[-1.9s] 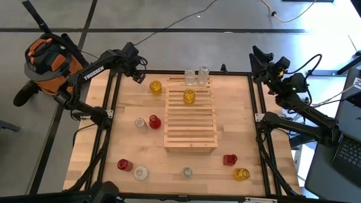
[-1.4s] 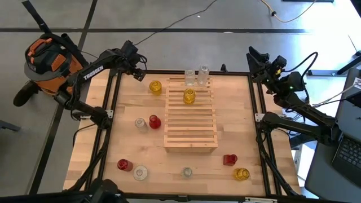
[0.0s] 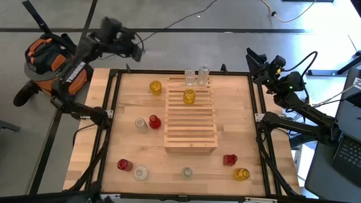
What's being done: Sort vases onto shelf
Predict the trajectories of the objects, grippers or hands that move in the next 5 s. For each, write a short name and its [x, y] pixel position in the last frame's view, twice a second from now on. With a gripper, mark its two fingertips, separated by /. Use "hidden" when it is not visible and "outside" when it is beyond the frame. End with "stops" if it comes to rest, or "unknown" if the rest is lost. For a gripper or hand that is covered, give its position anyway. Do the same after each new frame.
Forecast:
clear glass vase: [147, 56] [170, 67] [168, 74] [169, 77] [171, 77] [171, 77] [172, 77] [173, 76] [173, 76] [174, 74] [176, 73]
robot's left gripper: [146, 51]/[146, 51] [162, 61]/[162, 61] [161, 69]/[162, 70] [163, 72]/[164, 73] [168, 71]/[169, 73] [168, 71]/[170, 73] [170, 67]/[173, 72] [172, 66]/[175, 70] [172, 67]/[175, 71] [174, 68]/[177, 72] [176, 63]/[179, 67]
robot's right gripper: [247, 54]/[247, 49] [243, 54]/[244, 49] [241, 56]/[242, 51] [241, 56]/[242, 51] [241, 57]/[241, 52] [241, 57]/[241, 52] [241, 57]/[241, 52] [241, 57]/[240, 52] [240, 58]/[240, 53] stops

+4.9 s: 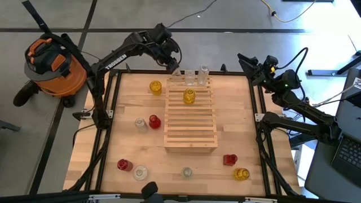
yellow glass vase: [156, 87] [156, 87] [156, 87] [156, 87] [156, 87] [156, 87] [154, 89] [151, 91] [159, 93] [167, 94] [170, 95]
robot's left gripper: [176, 63]/[179, 67] [175, 65]/[178, 69] [173, 59]/[176, 64] [152, 73]/[154, 78] [149, 76]/[153, 79] [151, 79]/[156, 81] [152, 85]/[154, 87] [146, 88]/[147, 89] [156, 85]/[157, 86] [164, 92]/[165, 93] [169, 90]/[170, 92]
robot's right gripper: [240, 59]/[238, 55] [240, 59]/[238, 55] [240, 59]/[238, 55] [240, 60]/[238, 55] [238, 62]/[236, 57] [239, 62]/[236, 57] [239, 62]/[237, 57] [238, 57]/[236, 54] [224, 55]/[224, 53] [219, 62]/[219, 59] [219, 63]/[218, 60]

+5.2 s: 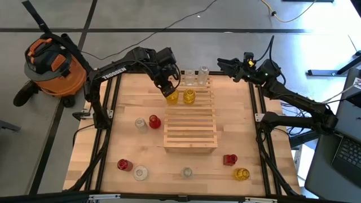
ribbed clear glass vase: [142, 125] [142, 125] [142, 125] [142, 125] [142, 125] [142, 125] [142, 125] [142, 125] [142, 122] [144, 114] [153, 111]
robot's left gripper: [169, 88]/[171, 92] [168, 86]/[172, 91] [169, 84]/[173, 89] [169, 83]/[172, 88] [155, 90]/[158, 94] [164, 91]/[166, 94] [145, 100]/[147, 103] [138, 118]/[140, 120] [137, 122]/[139, 123] [143, 111]/[143, 112] [150, 105]/[150, 106]
robot's right gripper: [219, 63]/[218, 59] [219, 62]/[218, 59] [219, 62]/[218, 59] [219, 62]/[218, 60] [219, 63]/[218, 60] [219, 64]/[218, 61] [218, 69]/[216, 66] [218, 73]/[216, 69] [219, 81]/[215, 77] [219, 79]/[215, 74] [219, 71]/[216, 67]

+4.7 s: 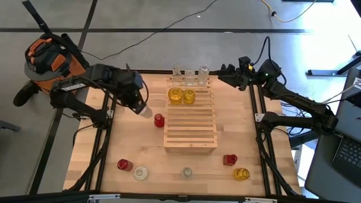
ribbed clear glass vase: [144, 111] [158, 111] [173, 112] [175, 113] [177, 114] [181, 112] [181, 112] [184, 112] [187, 112] stops
robot's left gripper: [140, 107]/[140, 107] [159, 107]/[159, 108] [169, 107]/[170, 108] [168, 106]/[171, 109] [168, 103]/[171, 107] [160, 99]/[164, 102] [172, 115]/[172, 115] [177, 111]/[177, 111] [180, 109]/[180, 109] [183, 109]/[183, 109] [165, 108]/[165, 108]
robot's right gripper: [219, 76]/[215, 72] [220, 70]/[217, 67] [222, 75]/[217, 71] [222, 78]/[217, 74] [222, 79]/[217, 75] [224, 82]/[218, 78] [224, 82]/[218, 78] [224, 83]/[218, 78] [224, 83]/[218, 78] [224, 83]/[218, 78] [238, 105]/[229, 104]

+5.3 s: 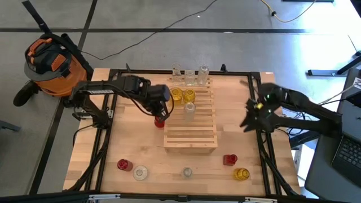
square red vase: [230, 160] [230, 160] [230, 160] [230, 159] [232, 157] [238, 157] [238, 153] [236, 122] [217, 121] [200, 131] [194, 133]
robot's left gripper: [161, 112]/[161, 112] [141, 127]/[141, 127] [135, 131]/[135, 131] [132, 130]/[132, 130] [133, 129]/[133, 129] [136, 127]/[136, 127] [139, 127]/[139, 127] [140, 124]/[140, 124] stops
robot's right gripper: [243, 131]/[240, 128] [243, 144]/[240, 138] [232, 161]/[230, 154] [228, 163]/[227, 156] [228, 160]/[228, 153] [238, 158]/[239, 152] [237, 153]/[238, 149] [238, 122]/[239, 118] [219, 116]/[219, 111] [197, 130]/[196, 126] [192, 132]/[192, 127]

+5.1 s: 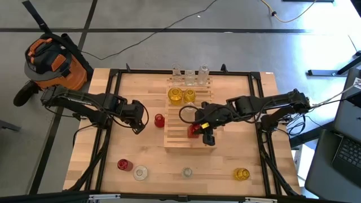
robot's right gripper: [193, 132]/[193, 127] [191, 135]/[191, 129] [190, 135]/[190, 127] [190, 134]/[190, 125] [218, 136]/[217, 128] [245, 168]/[244, 160] [246, 172]/[246, 165] [246, 173]/[246, 172] [243, 152]/[243, 152] [248, 167]/[248, 162] [247, 174]/[247, 168]

